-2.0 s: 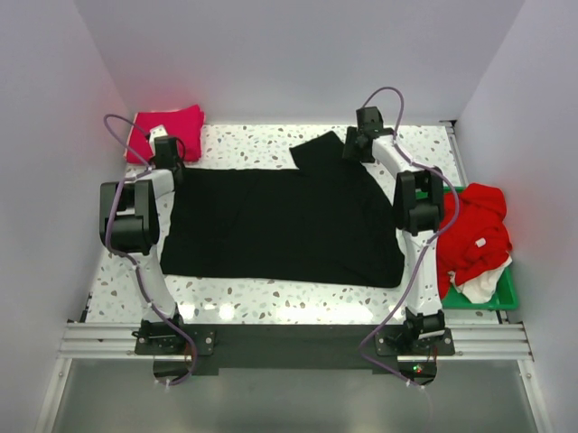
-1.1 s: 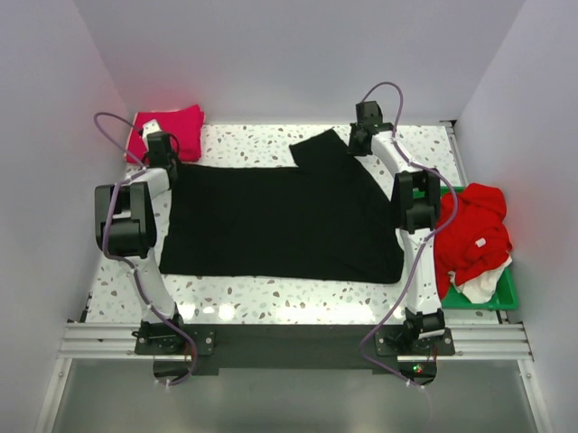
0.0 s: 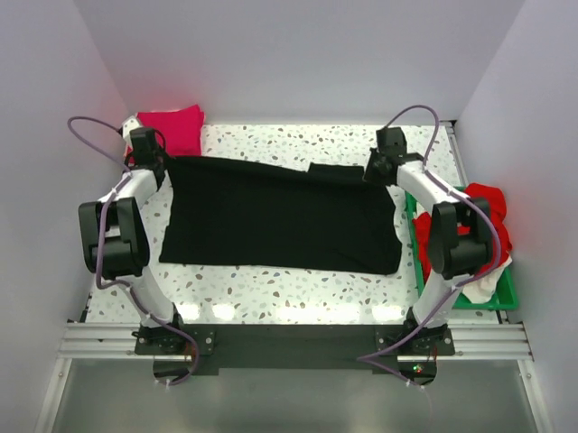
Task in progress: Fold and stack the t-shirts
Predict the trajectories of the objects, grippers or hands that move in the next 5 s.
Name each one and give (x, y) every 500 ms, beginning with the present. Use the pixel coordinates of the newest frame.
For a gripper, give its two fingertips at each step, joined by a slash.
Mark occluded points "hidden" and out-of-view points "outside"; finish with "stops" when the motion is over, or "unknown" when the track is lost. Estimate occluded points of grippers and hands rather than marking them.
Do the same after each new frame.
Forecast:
black t-shirt: (281, 216) (282, 226) (282, 233) stops
robot's left gripper: (163, 159)/(163, 159) (161, 181)/(161, 181) (162, 207)/(162, 207) (157, 220)/(166, 209) (193, 205)/(201, 198) (200, 209)/(208, 203) stops
robot's right gripper: (367, 181)/(367, 181) (372, 199)/(372, 199) (370, 224)/(370, 224) (361, 226)/(373, 230) (358, 193)/(370, 196) (361, 202)/(373, 205) (361, 203)/(361, 203) (352, 217)/(352, 217) (352, 245)/(352, 245) (349, 259)/(349, 259) (347, 269)/(347, 269)

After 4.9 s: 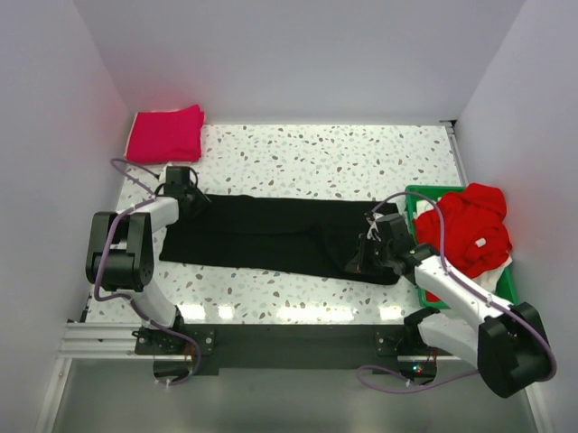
black t-shirt: (283, 236) (283, 236) (283, 236) (283, 236) (282, 236) (280, 231) (275, 222) (274, 221) (274, 221) (281, 218) (297, 213)
robot's left gripper: (200, 210)/(207, 204) (200, 210)/(207, 204) (200, 210)/(207, 203) (200, 210)/(207, 204) (200, 205)/(208, 198) (210, 231)/(215, 227) (229, 249)/(235, 244) (237, 232)/(246, 228) (242, 260)/(245, 259) (264, 270)/(266, 270) (304, 264)/(311, 263)
robot's right gripper: (346, 268)/(346, 268) (353, 266)/(353, 266) (353, 251)/(354, 251) (362, 240)/(374, 242) (345, 230)/(363, 234) (331, 219)/(348, 222) (307, 168)/(323, 169) (294, 153)/(316, 152) (309, 154)/(327, 157) (310, 165)/(321, 167) (311, 150)/(333, 152)

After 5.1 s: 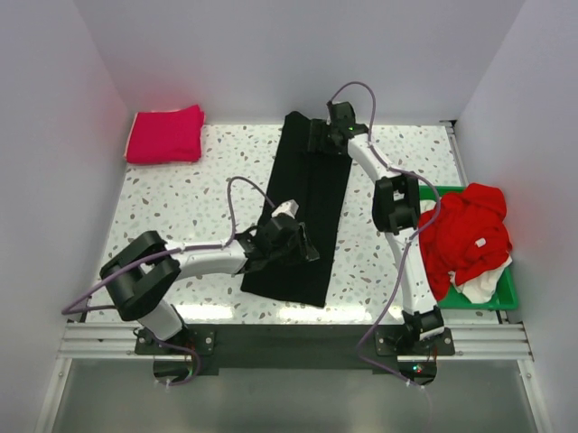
robot's left gripper: (307, 257)/(317, 255) (263, 239)/(273, 237) (247, 266)/(257, 264) (244, 273)/(253, 271) (246, 277)/(251, 276) (251, 278)/(251, 278) (253, 284)/(253, 284) (257, 295)/(257, 295) (250, 294)/(259, 293) (252, 297)/(259, 296) (257, 304)/(260, 303)
robot's right gripper: (311, 149)/(334, 151) (321, 154)/(346, 158) (321, 270)/(344, 270) (313, 293)/(332, 289) (314, 297)/(330, 294) (320, 300)/(326, 299) (332, 299)/(332, 299) (339, 312)/(343, 311) (338, 306)/(351, 305) (338, 314)/(350, 314) (333, 316)/(343, 317)

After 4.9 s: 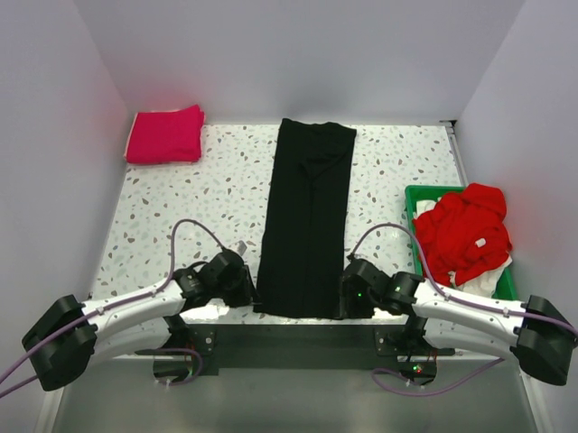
black t-shirt: (306, 220) (306, 221) (307, 224) (309, 224) (309, 205) (309, 195) (309, 189) stops
robot's left gripper: (256, 302)/(260, 302) (256, 308)/(261, 307) (258, 312)/(258, 312) (267, 309)/(267, 309) (275, 249)/(275, 249) (276, 204)/(276, 204) (276, 184)/(276, 184) (265, 184)/(277, 179) (288, 179)/(288, 179) (286, 178)/(286, 178) (280, 173)/(285, 171)
robot's right gripper: (334, 315)/(345, 316) (335, 316)/(342, 317) (342, 318)/(343, 318) (350, 316)/(350, 316) (339, 251)/(339, 251) (338, 213)/(339, 213) (344, 197)/(344, 197) (347, 185)/(357, 189) (322, 187)/(332, 190) (313, 181)/(322, 183) (322, 178)/(330, 181)

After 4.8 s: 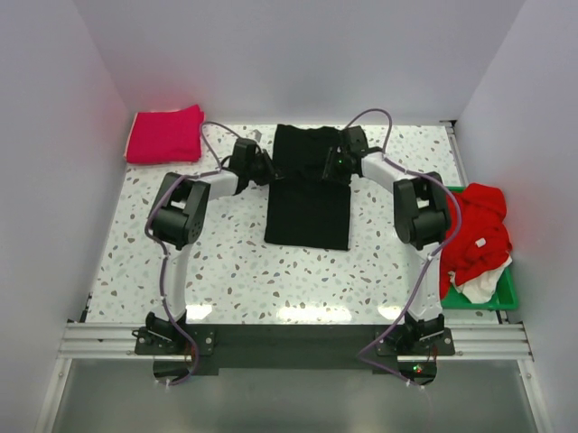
black t-shirt: (309, 188) (309, 188) (309, 187) (309, 187) (309, 187) (309, 187) (309, 187) (309, 187) (309, 187) (307, 199) (308, 218)
robot's left gripper: (282, 176)/(283, 176) (277, 158)/(283, 156) (280, 196)/(282, 195) (272, 216)/(273, 216) (262, 216)/(272, 213) (258, 241)/(269, 238) (262, 243)/(271, 240) (266, 239)/(273, 236) (270, 239)/(270, 239) (267, 251)/(267, 251) (263, 268)/(263, 268)
robot's right gripper: (320, 181)/(328, 183) (320, 177)/(328, 179) (307, 188)/(309, 188) (306, 186)/(311, 187) (325, 194)/(336, 196) (338, 242)/(349, 245) (337, 245)/(347, 249) (337, 246)/(346, 249) (339, 242)/(343, 244) (345, 254)/(345, 254) (352, 273)/(353, 273)

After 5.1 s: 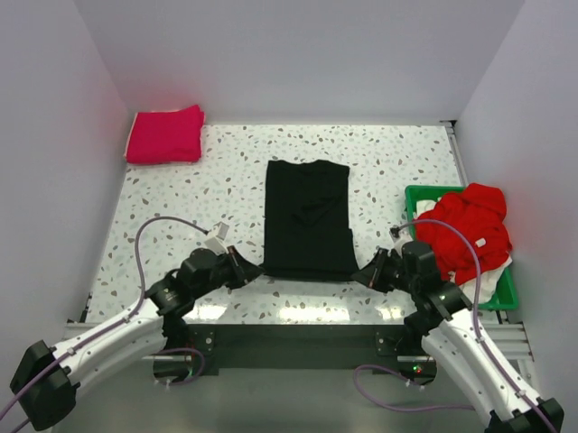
black t-shirt: (308, 222) (309, 214) (308, 205) (305, 194) (305, 182) (305, 180) (307, 181) (310, 210) (312, 228) stops
robot's left gripper: (262, 270)/(262, 270) (269, 235)/(269, 235) (269, 195)/(269, 195) (271, 162)/(271, 162) (272, 145)/(278, 141) (258, 151)/(268, 145) (266, 186)/(279, 181) (273, 220)/(284, 216) (259, 226)/(273, 222) (262, 211)/(273, 208) (267, 206)/(274, 204)
robot's right gripper: (353, 277)/(353, 277) (357, 251)/(357, 251) (350, 207)/(351, 207) (343, 173)/(343, 173) (341, 160)/(341, 160) (344, 161)/(361, 169) (328, 181)/(349, 185) (328, 214)/(349, 216) (334, 222)/(356, 224) (334, 201)/(351, 203) (338, 199)/(344, 200)

